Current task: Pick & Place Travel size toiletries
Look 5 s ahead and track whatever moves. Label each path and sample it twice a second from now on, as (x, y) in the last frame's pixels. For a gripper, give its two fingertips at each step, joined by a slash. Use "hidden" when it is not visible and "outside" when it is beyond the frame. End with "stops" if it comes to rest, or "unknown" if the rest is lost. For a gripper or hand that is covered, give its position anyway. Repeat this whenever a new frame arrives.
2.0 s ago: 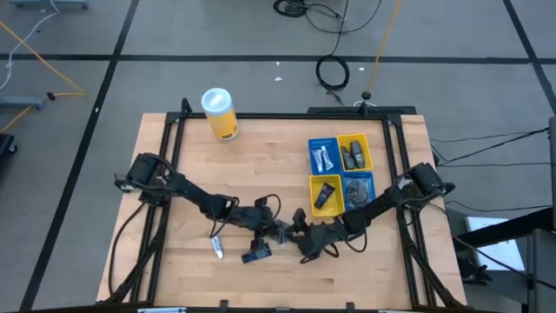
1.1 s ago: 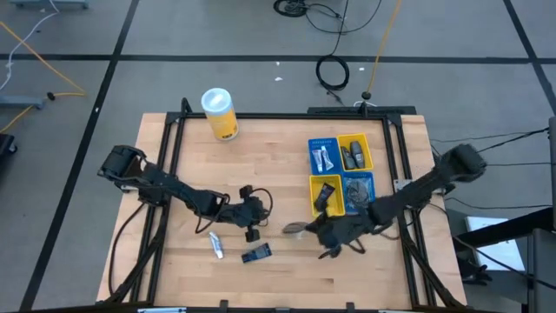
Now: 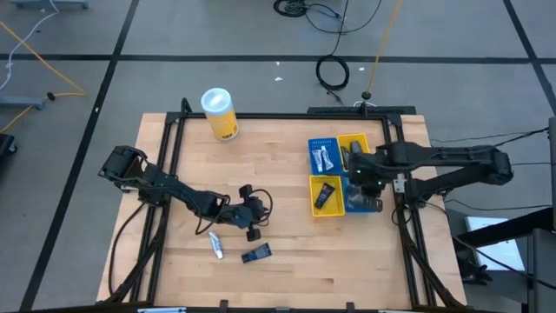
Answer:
robot's left gripper: (269, 210)/(269, 212) (269, 210)/(269, 212) (268, 210)/(269, 213) (268, 209)/(269, 211) (269, 208)/(269, 210) (256, 223)/(257, 226) (209, 249)/(210, 251) (217, 249)/(215, 261) (217, 236)/(212, 249) (225, 238)/(224, 241) (271, 210)/(271, 210)
robot's right gripper: (363, 195)/(363, 195) (358, 187)/(358, 184) (355, 178)/(359, 171) (358, 185)/(359, 184) (349, 176)/(349, 176) (314, 215)/(314, 215) (304, 225)/(304, 224) (304, 224)/(304, 224) (305, 225)/(304, 224) (304, 224)/(304, 224) (302, 221)/(302, 217)

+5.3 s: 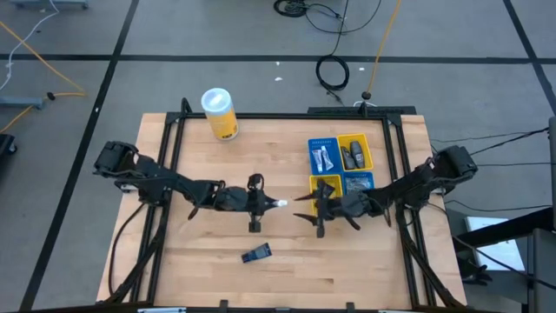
small white toothpaste tube: (275, 203) (275, 205) (277, 202) (317, 169) (324, 157) stops
dark navy toiletry tube: (256, 253) (256, 253) (256, 253) (256, 253) (256, 253) (256, 253) (256, 253) (256, 253) (256, 253) (256, 253) (265, 239)
robot's left gripper: (278, 203)/(278, 205) (278, 204)/(278, 206) (279, 203)/(279, 207) (277, 195)/(278, 211) (273, 192)/(275, 205) (273, 193)/(275, 204) (273, 193)/(275, 204) (271, 215)/(270, 226) (245, 250)/(244, 262) (252, 247)/(252, 264) (254, 243)/(254, 250)
robot's right gripper: (293, 213)/(294, 200) (282, 210)/(281, 199) (283, 202)/(283, 199) (316, 164)/(318, 161) (321, 151)/(323, 149) (320, 152)/(323, 149) (318, 157)/(323, 150) (307, 210)/(307, 200) (303, 219)/(302, 209) stops

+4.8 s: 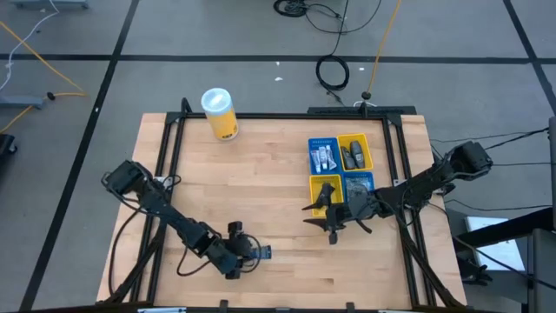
dark navy toiletry tube: (256, 253) (279, 217) (282, 207) (284, 199) (286, 203) (287, 206) (297, 206) (313, 203) (329, 201) stops
robot's left gripper: (252, 246)/(251, 260) (272, 217)/(273, 224) (281, 197)/(283, 204) (279, 199)/(281, 206) (281, 204)/(283, 211) (282, 205)/(284, 212) (282, 204)/(284, 215) stops
robot's right gripper: (303, 219)/(302, 209) (302, 216)/(302, 205) (299, 205)/(300, 194) (299, 202)/(300, 193) (302, 203)/(301, 196) (298, 205)/(296, 199) (298, 205)/(298, 205) (330, 194)/(330, 194) (342, 194)/(342, 194) (334, 199)/(334, 199) (328, 195)/(327, 193)

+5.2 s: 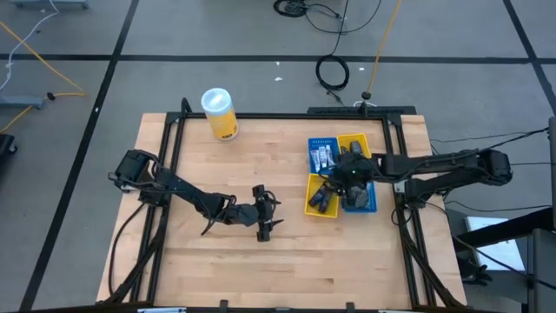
robot's left gripper: (281, 203)/(283, 219) (290, 211)/(291, 217) (309, 210)/(309, 211) (303, 213)/(303, 215) (289, 202)/(289, 202) (293, 205)/(293, 205) (303, 207)/(303, 208) (306, 207)/(306, 208) (308, 200)/(308, 200) (309, 203)/(309, 203) (313, 195)/(313, 196)
robot's right gripper: (324, 190)/(322, 183) (317, 225)/(315, 217) (327, 239)/(325, 234) (327, 237)/(326, 232) (350, 182)/(351, 180) (382, 169)/(382, 169) (377, 177)/(377, 177) (376, 167)/(376, 167) (361, 187)/(361, 187) (363, 231)/(363, 231) (358, 217)/(358, 217)

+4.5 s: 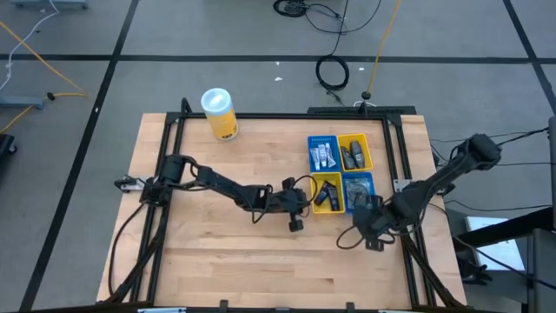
robot's left gripper: (309, 203)/(309, 203) (313, 195)/(313, 196) (310, 198)/(310, 198) (300, 198)/(300, 199) (299, 205)/(299, 205) (299, 204)/(299, 204) (293, 201)/(293, 202) (251, 181)/(251, 182) (223, 182)/(223, 183) (214, 187)/(214, 188) (220, 184)/(220, 185)
robot's right gripper: (363, 231)/(363, 231) (358, 217)/(358, 217) (359, 214)/(359, 214) (344, 223)/(344, 223) (342, 193)/(342, 193) (353, 195)/(353, 195) (351, 202)/(351, 202) stops

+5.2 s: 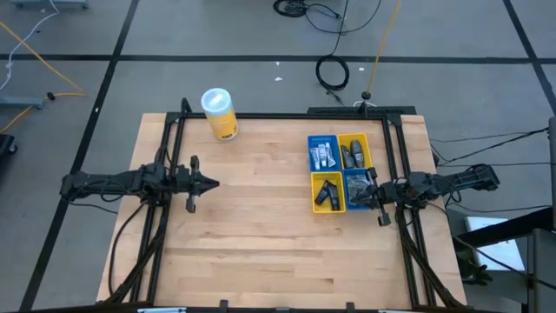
robot's right gripper: (350, 203)/(350, 203) (350, 203)/(350, 203) (350, 203)/(350, 203) (350, 203)/(350, 203) (350, 203)/(350, 203) (350, 198)/(350, 198) (348, 184)/(348, 184) stops

